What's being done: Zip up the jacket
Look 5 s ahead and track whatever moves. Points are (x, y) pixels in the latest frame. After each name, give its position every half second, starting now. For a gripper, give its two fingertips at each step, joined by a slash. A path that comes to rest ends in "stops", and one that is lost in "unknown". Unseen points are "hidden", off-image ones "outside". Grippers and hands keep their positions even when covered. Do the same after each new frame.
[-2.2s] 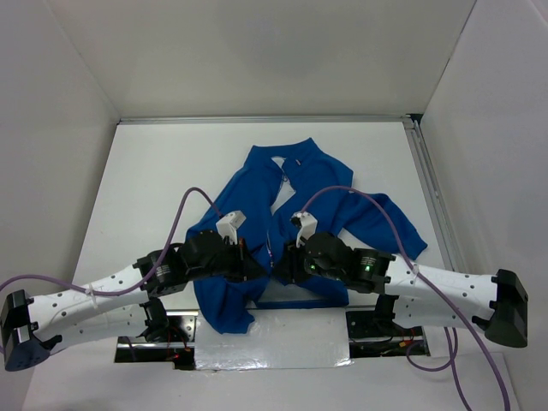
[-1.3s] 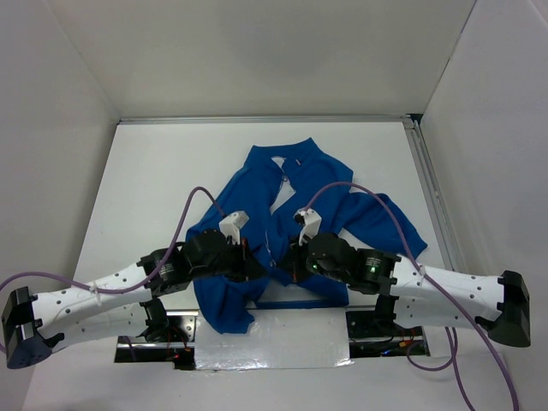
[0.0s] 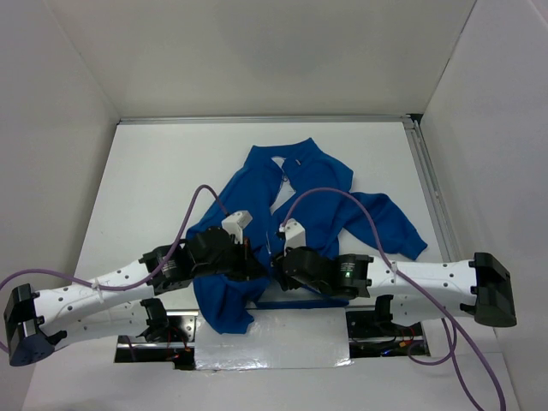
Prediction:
robot's left gripper: (266, 272)/(266, 272) (266, 271)/(266, 271) (267, 271)/(267, 271) (267, 272)/(267, 272) (262, 277)/(262, 277) (263, 279)/(263, 279) (264, 279)/(264, 279) (262, 277)/(262, 277) (247, 254)/(273, 268) (254, 247)/(272, 270) (252, 244)/(265, 268)
robot's right gripper: (274, 274)/(287, 267) (275, 267)/(277, 266) (278, 263)/(278, 263) (280, 257)/(280, 257) (276, 270)/(276, 270) (271, 270)/(272, 269) (270, 270)/(271, 269) (273, 265)/(273, 265) (272, 262)/(272, 262) (272, 256)/(272, 256) (272, 253)/(272, 253)

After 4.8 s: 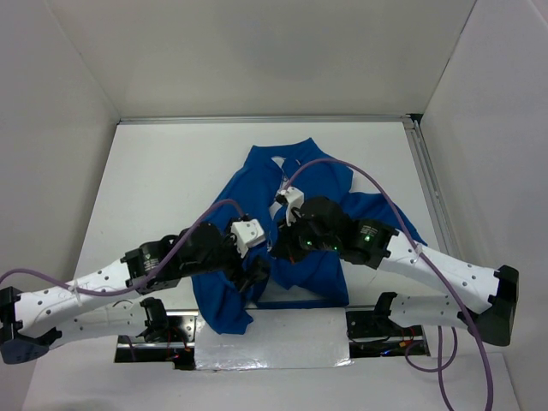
robot's left gripper: (252, 247)/(267, 274) (254, 240)/(265, 257) (261, 247)/(261, 247) (249, 253)/(249, 253) (239, 251)/(239, 251) (264, 261)/(264, 261) (248, 252)/(248, 252) (251, 271)/(266, 293) (246, 236)/(270, 240) (277, 231)/(291, 231) (286, 228)/(286, 228)
robot's right gripper: (272, 252)/(272, 252) (272, 253)/(272, 253) (274, 240)/(274, 240) (266, 230)/(266, 230) (257, 223)/(257, 223) (281, 250)/(281, 250) (260, 222)/(260, 222) (287, 227)/(287, 227) (289, 244)/(289, 244) (287, 250)/(287, 250) (282, 258)/(282, 258)

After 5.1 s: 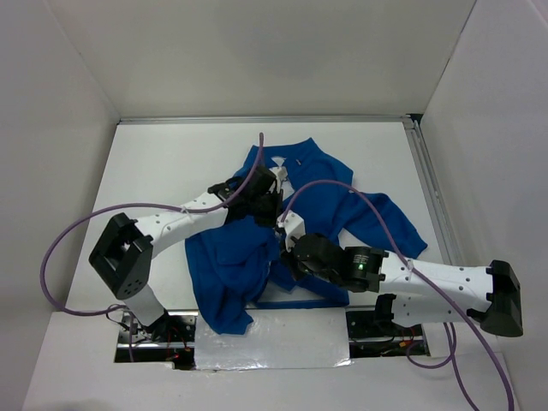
robot's left gripper: (286, 226)/(286, 226) (271, 218)/(294, 222) (251, 236)/(276, 242) (265, 255)/(273, 256) (266, 261)/(266, 261) (254, 250)/(254, 250) (249, 272)/(249, 272) (241, 283)/(241, 283) (241, 290)/(241, 290) (228, 266)/(254, 262) (244, 225)/(269, 219)
robot's right gripper: (280, 260)/(280, 260) (285, 253)/(285, 253) (284, 248)/(284, 248) (281, 249)/(281, 249) (278, 238)/(278, 238) (259, 218)/(259, 218) (268, 246)/(268, 246) (255, 278)/(255, 278) (261, 268)/(261, 268) (298, 280)/(298, 280) (295, 274)/(295, 274)

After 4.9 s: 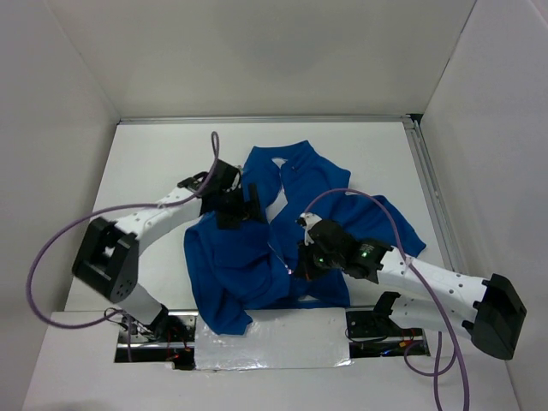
robot's left gripper: (239, 228)/(264, 221) (258, 210)/(278, 207) (257, 208)/(257, 208) (233, 146)/(233, 146) (228, 164)/(254, 161) (233, 217)/(256, 217) (257, 239)/(269, 237) (265, 241)/(265, 241) (251, 252)/(251, 252) (242, 266)/(243, 266) (230, 280)/(246, 276)
robot's right gripper: (295, 274)/(295, 274) (295, 272)/(295, 272) (294, 271)/(294, 271) (284, 265)/(284, 265) (271, 235)/(271, 235) (267, 229)/(267, 229) (266, 233)/(266, 233) (268, 234)/(268, 234) (275, 218)/(275, 218) (288, 160)/(288, 160) (317, 130)/(335, 133)

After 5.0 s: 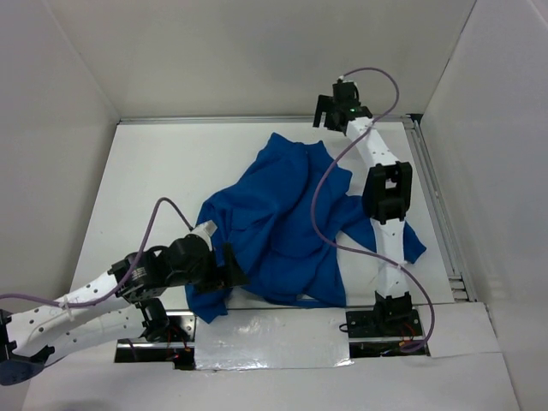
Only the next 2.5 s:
blue zip jacket: (293, 230) (293, 229) (292, 228) (289, 225) (284, 222) (283, 221)
robot's left gripper: (224, 286)/(249, 280) (215, 265)/(242, 258) (233, 198)/(258, 189) (233, 196)/(233, 196) (194, 193)/(197, 191) (197, 184)/(217, 188)
robot's right gripper: (317, 122)/(341, 127) (361, 102)/(389, 113) (328, 188)/(351, 199) (332, 197)/(332, 197) (348, 180)/(370, 194) (370, 167)/(396, 176)

